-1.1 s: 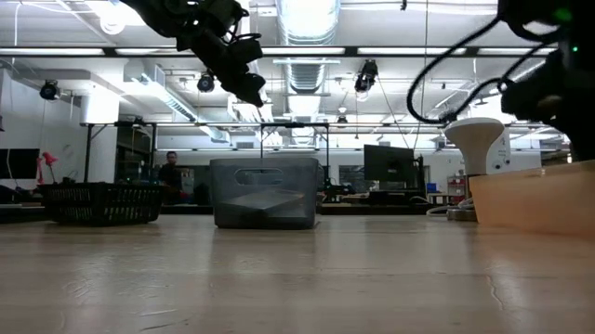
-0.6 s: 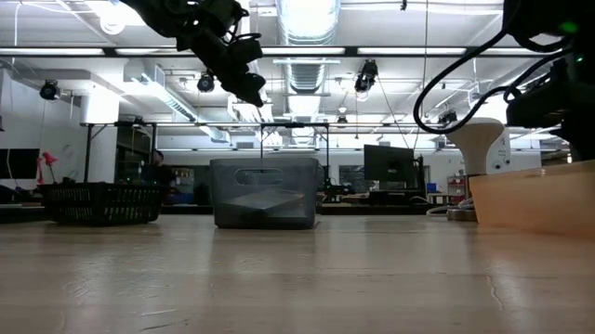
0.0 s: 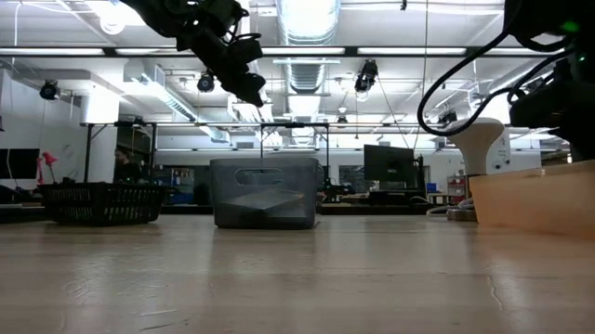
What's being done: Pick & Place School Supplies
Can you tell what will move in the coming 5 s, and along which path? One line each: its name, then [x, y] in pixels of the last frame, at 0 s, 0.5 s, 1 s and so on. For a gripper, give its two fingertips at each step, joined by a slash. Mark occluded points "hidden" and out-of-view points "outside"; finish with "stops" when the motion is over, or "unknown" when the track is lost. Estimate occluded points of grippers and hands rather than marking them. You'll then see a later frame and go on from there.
robot's left gripper: [253, 98]/[259, 102] [263, 90]/[269, 92] [263, 24]/[268, 21] outside outside [220, 52]/[215, 43] [196, 50]/[189, 39] [179, 64]/[171, 52] [166, 65]/[157, 51] [165, 98]/[156, 84] [162, 114]/[155, 100]
robot's right gripper: outside [491, 96]/[510, 106] outside outside outside outside outside outside outside outside outside

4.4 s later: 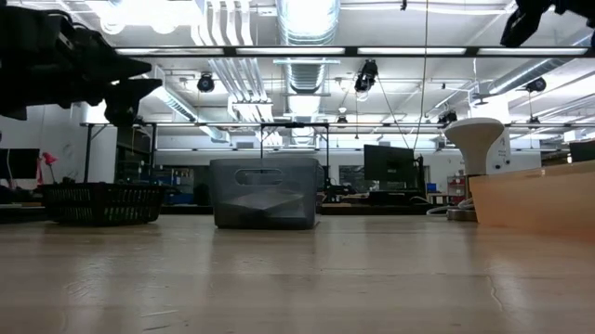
robot's left gripper: [165, 95]/[157, 81] [164, 105]/[156, 90] [161, 130]/[156, 116] stops
robot's right gripper: outside outside outside/[491, 3] [502, 27]/[488, 42] [501, 38]/[487, 53] [501, 43]/[488, 58] stops

